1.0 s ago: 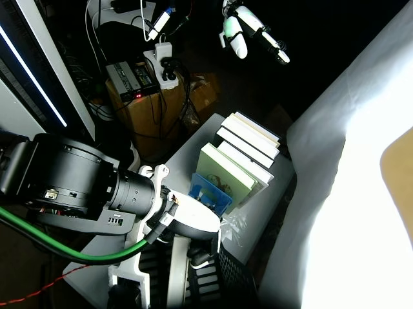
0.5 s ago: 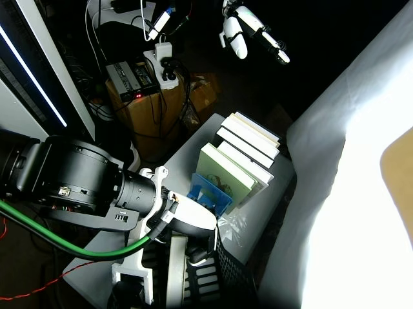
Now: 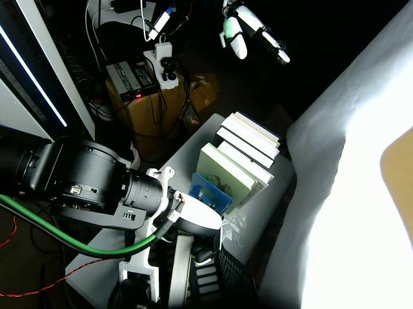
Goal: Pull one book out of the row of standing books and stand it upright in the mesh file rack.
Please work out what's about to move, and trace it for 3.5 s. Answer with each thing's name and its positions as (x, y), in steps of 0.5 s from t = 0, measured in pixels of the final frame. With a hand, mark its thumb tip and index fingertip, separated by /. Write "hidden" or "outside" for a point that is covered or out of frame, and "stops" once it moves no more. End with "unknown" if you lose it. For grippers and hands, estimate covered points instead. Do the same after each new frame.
beige hardcover book: (179, 274) (173, 275) (181, 268) (186, 257) (193, 253) (199, 252) stops
left robot hand: (171, 245)/(195, 255) (164, 247)/(186, 256) (163, 250)/(194, 250) (167, 248)/(219, 240) (165, 239)/(228, 233) (150, 214)/(218, 217) (130, 180)/(203, 193) (118, 160)/(194, 179)
right robot hand: (243, 58)/(288, 62) (243, 58)/(288, 62) (243, 57)/(289, 61) (244, 57)/(289, 61) (244, 56)/(289, 61) (238, 58)/(287, 65) (228, 60)/(281, 74) (222, 62)/(278, 79)

